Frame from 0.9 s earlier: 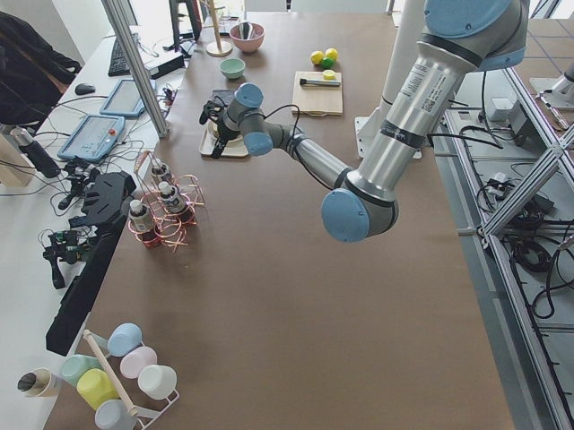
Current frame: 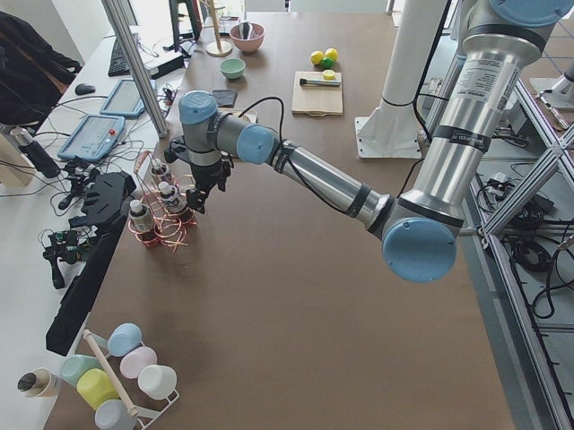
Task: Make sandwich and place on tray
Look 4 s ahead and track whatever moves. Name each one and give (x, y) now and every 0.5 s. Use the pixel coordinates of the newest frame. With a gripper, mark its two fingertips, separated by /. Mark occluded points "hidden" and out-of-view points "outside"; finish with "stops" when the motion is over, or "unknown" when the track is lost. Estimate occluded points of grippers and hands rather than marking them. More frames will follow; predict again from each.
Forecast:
robot's left gripper: (201, 211)/(220, 191) (224, 268)/(241, 241) (240, 299)/(253, 268) (234, 320)/(247, 288) (227, 319)/(239, 287) (224, 314)/(237, 283) (224, 313)/(237, 282) stops

